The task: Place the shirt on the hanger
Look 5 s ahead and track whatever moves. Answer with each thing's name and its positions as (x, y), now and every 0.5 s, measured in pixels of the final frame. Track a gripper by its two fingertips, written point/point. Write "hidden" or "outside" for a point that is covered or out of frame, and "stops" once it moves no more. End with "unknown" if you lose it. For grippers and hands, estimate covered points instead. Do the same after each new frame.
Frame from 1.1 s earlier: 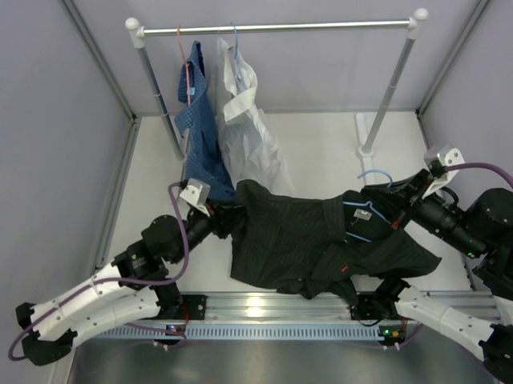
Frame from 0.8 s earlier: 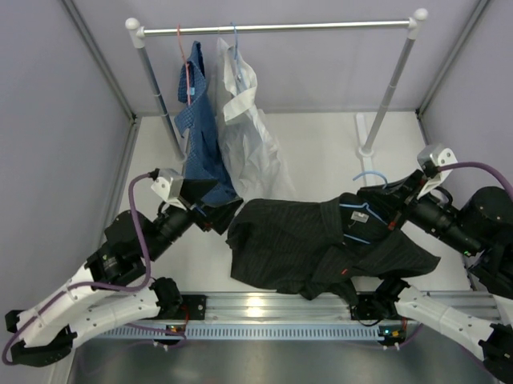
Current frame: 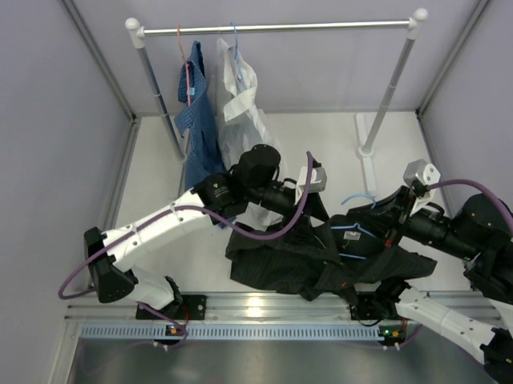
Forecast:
black pinstriped shirt: (321, 258) (325, 256) (328, 257) (323, 260) (313, 261) (315, 262) (329, 250) (359, 212) (339, 178) (327, 152) (322, 156)
light blue hanger: (355, 235) (365, 231) (362, 232) (352, 239) (341, 249) (341, 250) (364, 228) (411, 165) (364, 80) (344, 51) (330, 72)
robot's left gripper: (330, 221)/(325, 247) (323, 239)/(322, 241) (322, 236)/(322, 240) (319, 237)/(319, 237) (305, 244)/(305, 245) (305, 248)/(305, 248) (305, 206)/(305, 243) (185, 159)/(218, 171) (169, 200)/(202, 204) (153, 200)/(187, 200) (151, 199)/(183, 196)
robot's right gripper: (347, 212)/(347, 212) (362, 204)/(362, 204) (354, 202)/(354, 202) (345, 207)/(356, 193) (367, 275)/(372, 241) (352, 266)/(352, 266) (372, 244)/(372, 244) (417, 197)/(417, 197) (366, 98)/(366, 98) (342, 71)/(342, 71) (326, 94)/(326, 94)

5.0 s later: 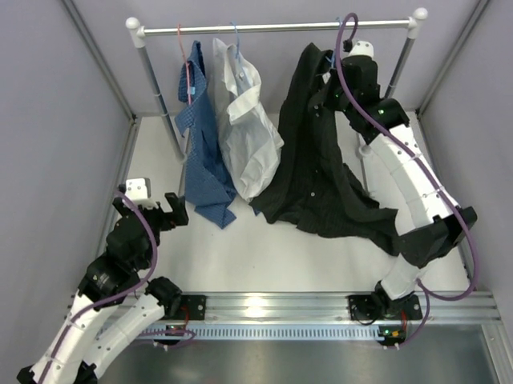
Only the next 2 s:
robot's left gripper: (151, 199)/(183, 196) (150, 197)/(182, 193) (137, 201)/(169, 192) (141, 206)/(173, 199) (144, 206)/(176, 201)
robot's right gripper: (327, 94)/(327, 94) (320, 90)/(338, 94) (355, 117)/(389, 121) (407, 190)/(446, 193) (402, 205)/(441, 207)

